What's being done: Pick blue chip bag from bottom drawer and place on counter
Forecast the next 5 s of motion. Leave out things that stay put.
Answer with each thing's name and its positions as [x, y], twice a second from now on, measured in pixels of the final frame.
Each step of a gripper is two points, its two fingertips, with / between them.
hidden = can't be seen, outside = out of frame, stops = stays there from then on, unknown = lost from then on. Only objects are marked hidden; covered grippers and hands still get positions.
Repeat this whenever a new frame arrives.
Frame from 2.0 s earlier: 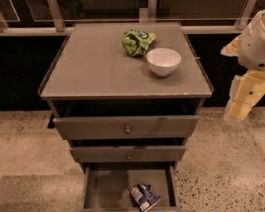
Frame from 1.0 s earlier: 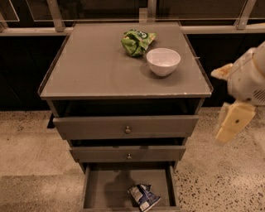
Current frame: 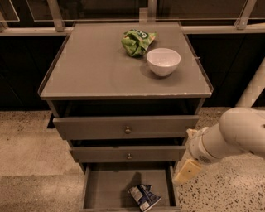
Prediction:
robot gripper: [187, 131]/[174, 183] [187, 128]/[171, 179] [186, 135]/[169, 184] [178, 165]/[158, 206] [172, 179]/[153, 210] [169, 181]/[150, 210] [161, 183]/[143, 210] [153, 186]/[137, 210] [152, 187]/[136, 210] [149, 185]/[132, 210] [146, 184]/[128, 208]

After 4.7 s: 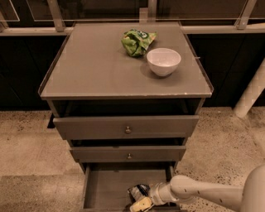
blue chip bag: [144, 197] [144, 197] [143, 198] [141, 198] [138, 200] [136, 201] [135, 201] [136, 199] [137, 194] [138, 188] [138, 180]
robot gripper: [149, 185]/[130, 210] [145, 184]/[127, 208] [142, 184]/[125, 208] [139, 187]/[125, 207] [134, 192]/[127, 203] [132, 196]/[130, 200] [132, 197]/[131, 200] [133, 195]/[132, 198] [135, 187]/[134, 191] [136, 179]/[135, 184] [137, 171]/[136, 176]

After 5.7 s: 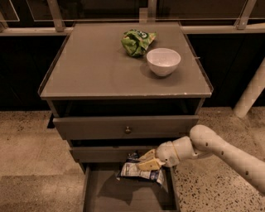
blue chip bag: [139, 170] [139, 161] [136, 150] [133, 141] [133, 138] [134, 128] [135, 107] [133, 88] [130, 77] [128, 71] [128, 71]
robot gripper: [137, 161]/[137, 166] [139, 152]/[138, 158] [136, 140]/[135, 148] [132, 131]/[132, 141] [131, 129]/[132, 138] [132, 119]/[133, 129] [132, 98]/[133, 107] [132, 79]/[133, 87] [129, 68]/[129, 75] [126, 62]/[126, 69] [126, 55]/[128, 72]

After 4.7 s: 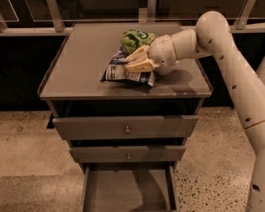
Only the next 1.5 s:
blue chip bag: [127, 70] [128, 72] [129, 75] [130, 77]
robot gripper: [125, 60]/[125, 67] [126, 53]/[129, 75] [127, 46]/[133, 83] [128, 42]/[136, 89]

